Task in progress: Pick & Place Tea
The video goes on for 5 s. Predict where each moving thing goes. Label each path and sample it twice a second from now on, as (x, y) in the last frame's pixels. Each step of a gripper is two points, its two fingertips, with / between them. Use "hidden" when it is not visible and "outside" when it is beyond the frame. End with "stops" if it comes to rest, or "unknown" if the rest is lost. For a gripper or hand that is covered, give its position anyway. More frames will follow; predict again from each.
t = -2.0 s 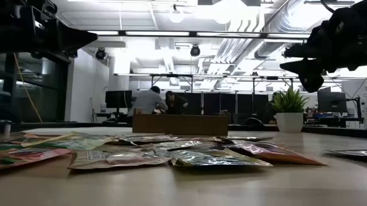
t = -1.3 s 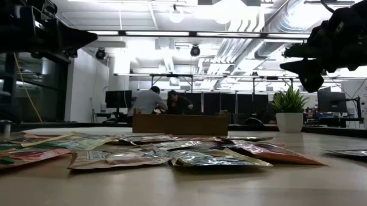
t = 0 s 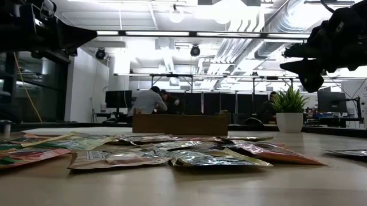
robot's left gripper: (97, 39)/(97, 39) (97, 34)/(97, 34) (104, 22)/(104, 22) (91, 50)/(91, 50) (91, 79)/(81, 68) (78, 131)/(56, 115) (91, 134)/(78, 119) (86, 137)/(71, 123) (85, 138)/(69, 124) (84, 142)/(67, 130) (82, 141)/(71, 134)

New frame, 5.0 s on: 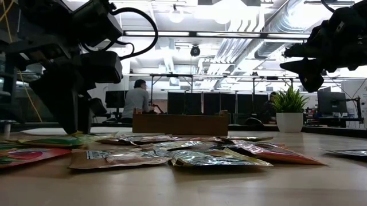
green and yellow tea packet: (70, 140) (64, 141) (64, 141) (64, 141) (59, 138) (60, 138) (58, 139) (97, 128) (131, 114) (151, 89) (158, 91)
beige tea packet: (118, 158) (118, 158) (118, 158) (118, 158) (118, 158) (118, 158) (118, 158) (113, 159) (107, 159) stops
robot's left gripper: (82, 141)/(71, 134) (80, 137)/(75, 133) (80, 139)/(68, 129) (78, 139)/(65, 127) (81, 146)/(67, 134) (78, 146)/(71, 140) (79, 141)/(79, 141) (101, 115)/(101, 115) (117, 93)/(117, 93) (140, 76)/(140, 76) (150, 74)/(150, 74)

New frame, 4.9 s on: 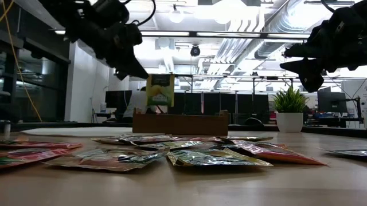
green and yellow tea packet: (160, 90) (152, 96) (153, 104) (154, 106) (154, 106) (156, 109) (157, 113) (157, 114) (157, 116) stops
robot's left gripper: (148, 76)/(148, 76) (143, 83)/(143, 83) (145, 96)/(145, 96) (147, 95)/(147, 95) (146, 96)/(146, 96) (143, 99)/(143, 99) (141, 100)/(142, 99) (149, 101)/(150, 101) (147, 106)/(149, 106) (150, 113)/(151, 113) (156, 107)/(157, 106)

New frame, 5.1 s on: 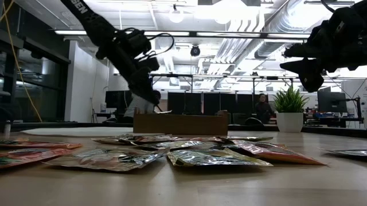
robot's left gripper: (158, 103)/(159, 102) (154, 97)/(154, 97) (157, 97)/(157, 97) (156, 106)/(156, 106) (152, 115)/(152, 115) (162, 85)/(162, 85) (136, 55)/(136, 55) (86, 63)/(86, 63) (59, 87)/(59, 87) (29, 103)/(28, 103) (3, 125)/(2, 118)

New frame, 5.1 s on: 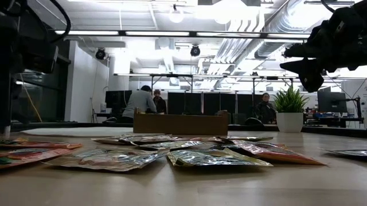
orange-red tea packet: (38, 144) (38, 144) (38, 144) (38, 144) (38, 144) (38, 144) (38, 144) (38, 144) (38, 144) (39, 142) (60, 142)
robot's left gripper: (2, 125)/outside outside outside outside outside outside outside outside outside outside outside

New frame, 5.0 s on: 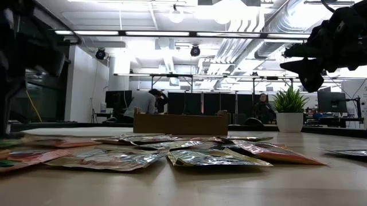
green and yellow tea packet: (1, 142) (26, 119) (69, 77) (131, 79) (153, 87) (153, 93) (154, 98) (154, 104) (154, 100) (157, 86) (161, 84)
robot's left gripper: outside (11, 95)/(11, 95) (72, 61)/(72, 61) (139, 67)/(139, 67) (149, 78)/(149, 78) (153, 90)/(153, 90) (147, 100)/(147, 100) (144, 97)/(144, 97) (141, 96)/(141, 96) (144, 78)/(144, 78) (150, 76)/(150, 76)

